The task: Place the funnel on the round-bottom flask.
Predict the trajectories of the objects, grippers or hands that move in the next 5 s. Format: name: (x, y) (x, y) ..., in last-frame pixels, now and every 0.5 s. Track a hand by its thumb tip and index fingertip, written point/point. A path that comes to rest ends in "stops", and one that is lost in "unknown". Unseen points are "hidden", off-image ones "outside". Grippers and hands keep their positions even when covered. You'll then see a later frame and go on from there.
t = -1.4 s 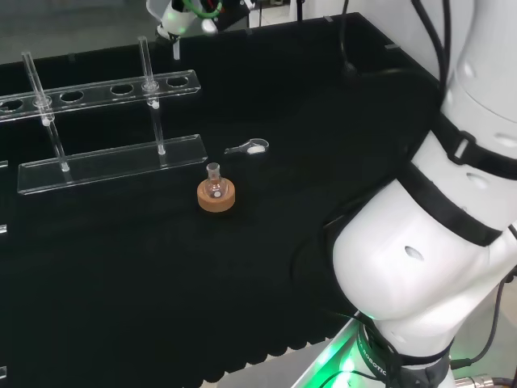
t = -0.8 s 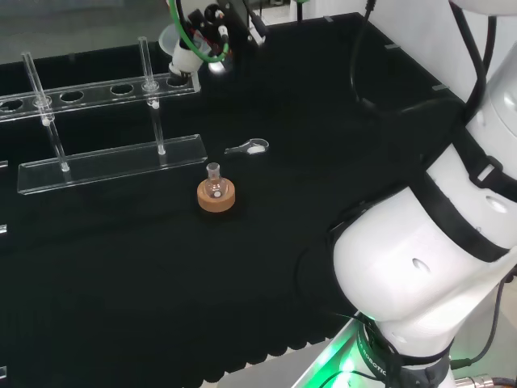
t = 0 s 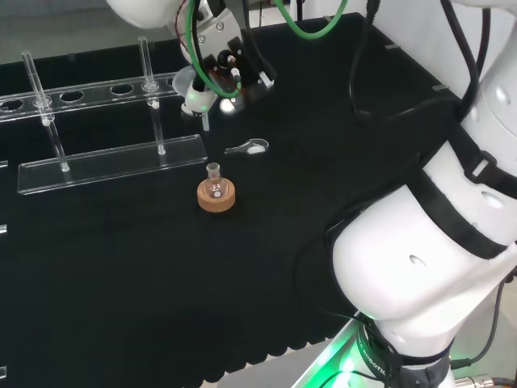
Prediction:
translucent plastic funnel: (199, 95) (208, 112) (210, 117) (209, 123) (207, 129) (206, 135) (207, 137) (208, 139) (212, 144) (216, 145) (216, 148)
white and black robot hand: (191, 117)/(215, 113) (201, 135)/(223, 129) (203, 140)/(225, 136) (201, 145)/(223, 141) (200, 151)/(221, 145) (199, 156)/(219, 150) (200, 157)/(220, 151) (202, 159)/(221, 153) (205, 164)/(225, 156) (208, 165)/(231, 157) (208, 167)/(231, 158)

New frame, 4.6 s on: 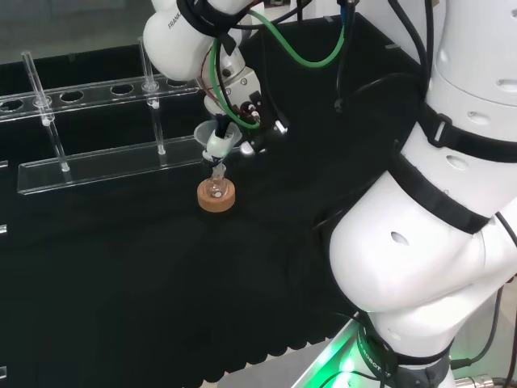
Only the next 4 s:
translucent plastic funnel: (217, 145) (216, 148) (214, 150) (212, 151) stops
white and black robot hand: (209, 165)/(232, 157) (208, 168)/(230, 159) (206, 169)/(229, 161) (204, 170)/(227, 162) (203, 171)/(225, 163) (202, 173)/(223, 163) (202, 175)/(226, 164) (194, 175)/(237, 167) (194, 155)/(246, 149)

